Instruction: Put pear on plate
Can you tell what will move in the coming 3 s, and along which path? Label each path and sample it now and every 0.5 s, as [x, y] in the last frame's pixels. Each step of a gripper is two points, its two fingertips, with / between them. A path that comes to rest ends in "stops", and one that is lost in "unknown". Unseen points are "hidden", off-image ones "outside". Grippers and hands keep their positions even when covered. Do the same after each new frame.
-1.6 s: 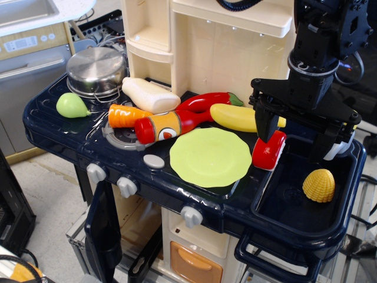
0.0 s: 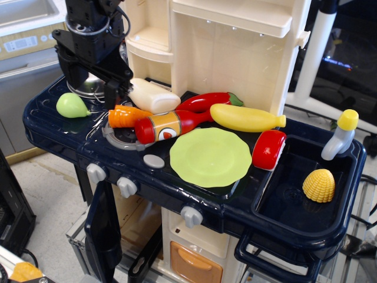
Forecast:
light green toy pear: [72, 106] [72, 106] [74, 106] [72, 107] [67, 106] [102, 87] [159, 70]
black robot gripper: [75, 88]/[111, 110] [73, 87]/[102, 109] [68, 93]/[91, 114] [59, 103]/[81, 122] [52, 107]/[72, 125] [84, 92]/[114, 109] [135, 78]/[179, 91]

